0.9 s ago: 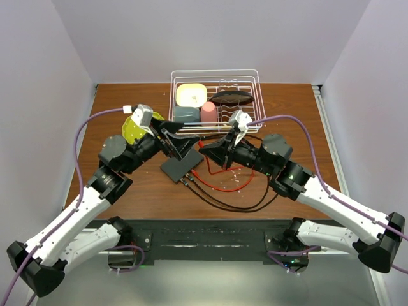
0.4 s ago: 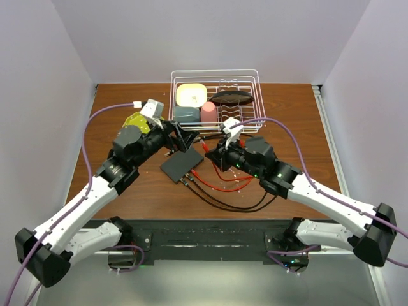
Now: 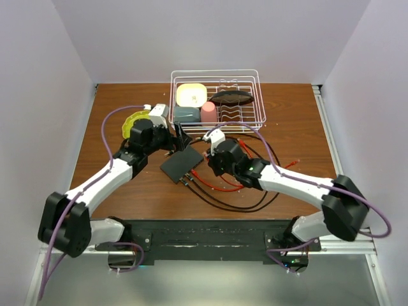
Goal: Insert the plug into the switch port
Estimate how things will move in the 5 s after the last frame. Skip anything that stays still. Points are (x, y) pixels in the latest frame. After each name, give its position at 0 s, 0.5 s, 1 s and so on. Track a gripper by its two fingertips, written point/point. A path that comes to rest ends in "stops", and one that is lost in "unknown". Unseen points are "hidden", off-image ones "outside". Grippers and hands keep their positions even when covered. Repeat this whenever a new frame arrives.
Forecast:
red cable with plug: (245, 174) (244, 172) (244, 172) (240, 170) (237, 170) (235, 170) (233, 170) stops
robot's left gripper: (174, 135)/(191, 138) (175, 146)/(190, 147) (176, 150)/(190, 151) (177, 151)/(189, 152) (178, 152)/(188, 152) (179, 152)/(188, 153) stops
robot's right gripper: (210, 163)/(210, 163) (211, 171)/(211, 171) (209, 170)/(209, 170) (206, 172)/(206, 172) (205, 174)/(205, 174) stops

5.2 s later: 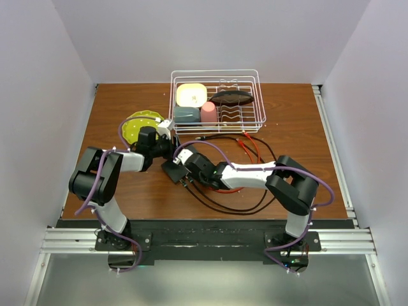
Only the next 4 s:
robot's left gripper: (182, 151)/(188, 153) (183, 151)/(188, 153) (184, 149)/(188, 151) (184, 148)/(189, 150) (182, 145)/(187, 147) (174, 148)/(187, 151) (159, 138)/(178, 141) (146, 123)/(167, 127) (146, 124)/(168, 128)
robot's right gripper: (203, 175)/(203, 175) (203, 174)/(203, 174) (202, 172)/(202, 172) (202, 168)/(202, 168) (201, 166)/(201, 166) (196, 172)/(198, 170) (188, 169)/(201, 158) (199, 159)/(217, 146) (202, 165)/(221, 153)

